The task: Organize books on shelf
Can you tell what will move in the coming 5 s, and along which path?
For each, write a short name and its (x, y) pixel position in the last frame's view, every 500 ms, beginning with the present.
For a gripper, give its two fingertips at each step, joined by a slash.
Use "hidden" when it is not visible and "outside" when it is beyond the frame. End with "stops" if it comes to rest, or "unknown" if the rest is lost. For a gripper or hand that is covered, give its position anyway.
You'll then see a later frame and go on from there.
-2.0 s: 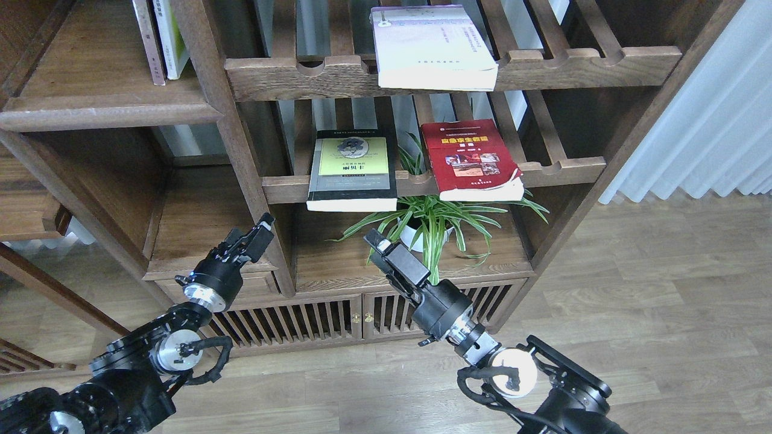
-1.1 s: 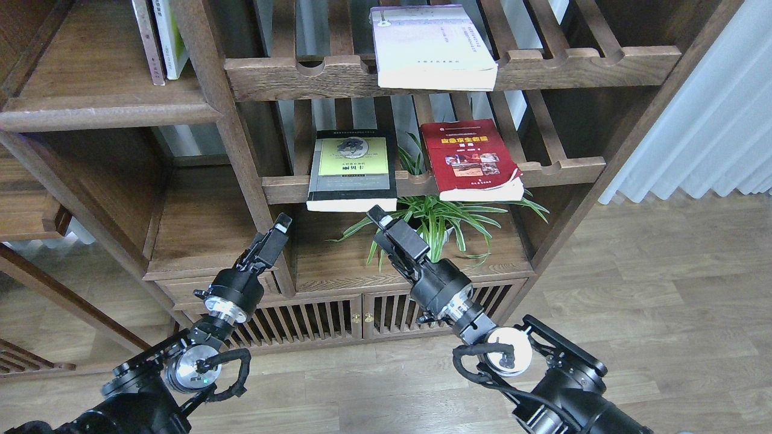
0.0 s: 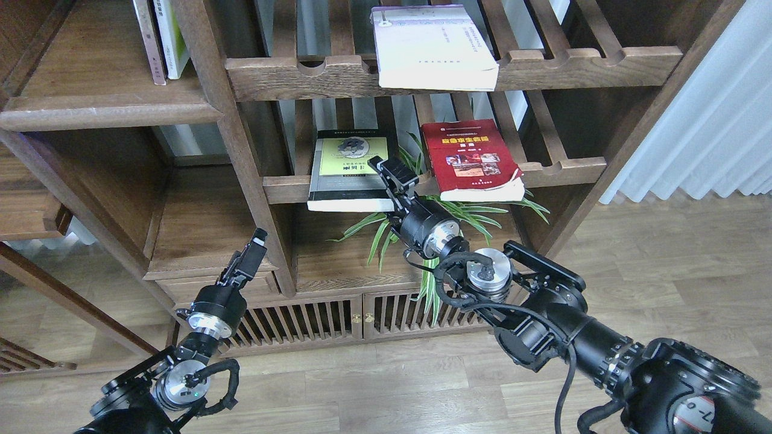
grey and yellow-green book: (352, 170) (352, 170) (351, 164) (340, 164) (334, 182) (330, 218) (330, 240) (330, 248) (312, 255) (304, 268) (302, 270)
robot's left gripper: (233, 230)/(275, 255) (232, 228)/(274, 252) (234, 229)/(275, 254) (227, 227)/(270, 249) (194, 218)/(242, 233) (239, 207)/(285, 227) (262, 213)/(307, 237) (229, 228)/(274, 256) (258, 241)/(298, 274) (279, 254)/(310, 286) (293, 255)/(304, 267)
robot's right gripper: (397, 173)/(357, 196) (391, 185)/(359, 204) (384, 180)/(382, 181) (352, 179)/(350, 180) (352, 181)/(350, 182) (364, 238)/(362, 239) (363, 253)/(361, 255) (364, 253)/(363, 255) (341, 263)/(339, 265) (337, 273)/(335, 275) (333, 276)/(331, 278)

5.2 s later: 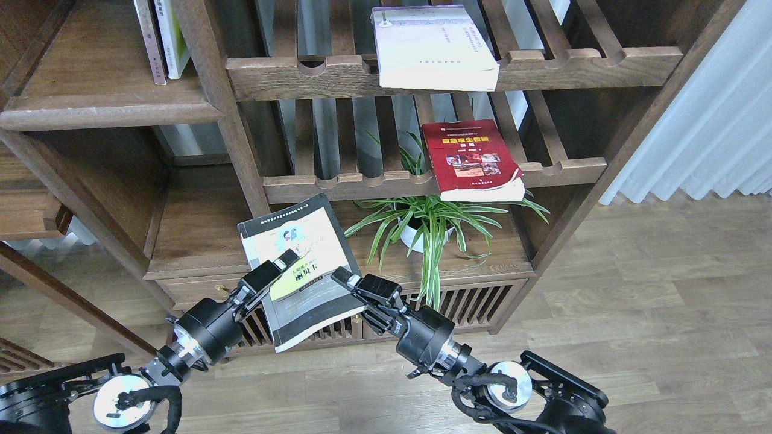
grey and yellow-green book: (302, 271) (301, 275) (303, 270) (310, 247) (325, 201) (307, 123) (246, 71) (165, 41) (84, 17) (40, 10) (19, 11)
robot's left gripper: (299, 259)/(303, 264) (302, 264)/(304, 267) (300, 266)/(302, 269) (309, 233)/(310, 233) (323, 190)/(323, 190) (306, 116)/(306, 116) (237, 55)/(237, 55) (140, 28)/(141, 29) outside outside outside
robot's right gripper: (330, 275)/(328, 278) (339, 265)/(318, 290) (354, 267)/(321, 307) (413, 248)/(375, 275) (418, 259)/(380, 287) (415, 251)/(377, 279) (413, 243)/(375, 273) stops

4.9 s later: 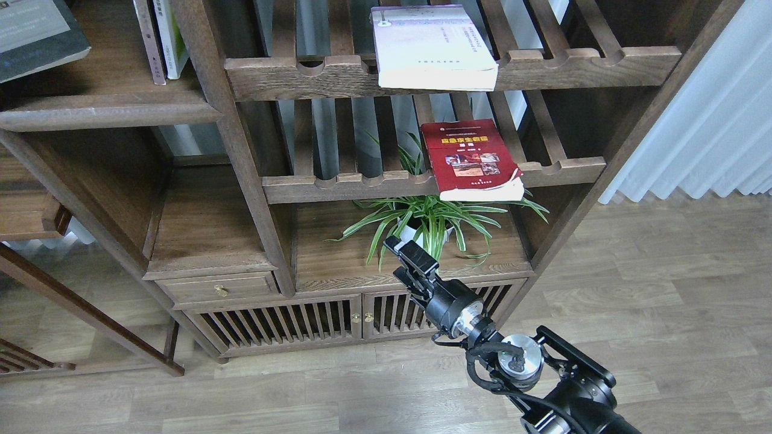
grey and yellow-green book: (19, 12) (19, 7) (19, 6) (28, 19) (50, 15) (79, 14) (104, 18) (108, 29) stops
robot's right gripper: (411, 241)/(375, 272) (411, 240)/(374, 271) (409, 234)/(372, 266) (406, 230)/(369, 262) (400, 236)/(364, 269) (401, 240)/(365, 273) (402, 249)/(366, 282) (404, 249)/(367, 282) (406, 247)/(369, 280) (408, 247)/(371, 279) (423, 229)/(383, 258)

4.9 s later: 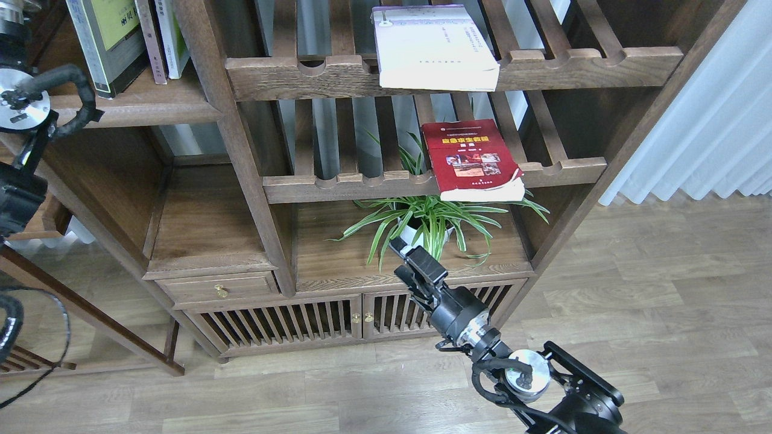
red book: (472, 160) (472, 160) (472, 160) (472, 160) (472, 160) (472, 160) (472, 160) (472, 160) (475, 155) (459, 164) (394, 242)
robot's left gripper: outside outside outside (170, 161)/(231, 191) (215, 218)/(266, 250) (225, 223)/(274, 257) (225, 223)/(274, 256) (225, 223)/(273, 257) (225, 224)/(275, 258) (248, 237)/(293, 267) (250, 264)/(286, 299)
robot's right gripper: (419, 236)/(380, 266) (426, 226)/(386, 255) (432, 224)/(391, 252) (443, 214)/(402, 239) (481, 192)/(438, 208) (502, 179)/(459, 190) (502, 181)/(469, 186) (490, 177)/(477, 178) (489, 165)/(488, 166) (472, 185)/(471, 186) (407, 260)/(406, 261)

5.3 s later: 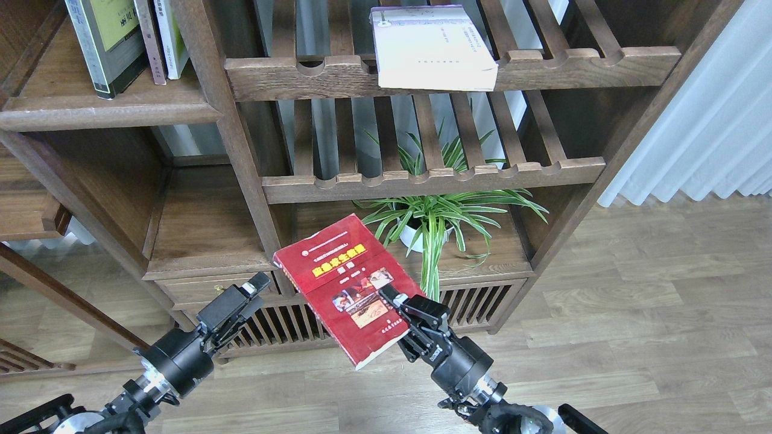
red book: (353, 291) (352, 294) (351, 296) (344, 297) (339, 300) (337, 299) (336, 297) (318, 276) (280, 215) (258, 146) (230, 59)
robot's left gripper: (253, 271)/(288, 306) (302, 281)/(339, 318) (317, 293)/(348, 323) (321, 290)/(350, 316) (339, 291)/(342, 293) (338, 290)/(340, 292) (342, 295)/(342, 295) (318, 271)/(318, 271) (283, 199)/(283, 199) (267, 117)/(267, 117) outside
robot's right gripper: (379, 292)/(378, 293) (376, 295)/(375, 296) (375, 296)/(373, 297) (366, 299)/(364, 301) (365, 300)/(363, 301) (379, 291)/(348, 318) (409, 270)/(369, 299) (456, 249)/(415, 267) (451, 248)/(410, 268) (450, 241)/(409, 262) (450, 240)/(409, 261)

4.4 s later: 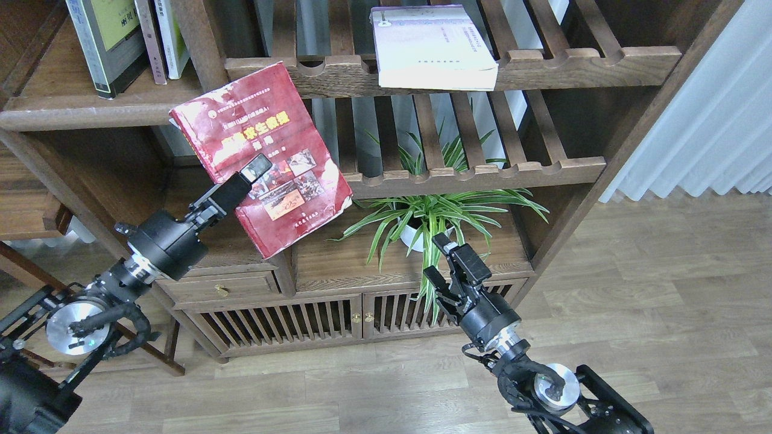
red book: (263, 160) (235, 73) (215, 10) hidden hidden hidden hidden (17, 4) (47, 4) (68, 6) (73, 10)
robot's left gripper: (267, 133)/(267, 133) (245, 7)/(245, 7) outside outside outside outside outside outside outside outside outside

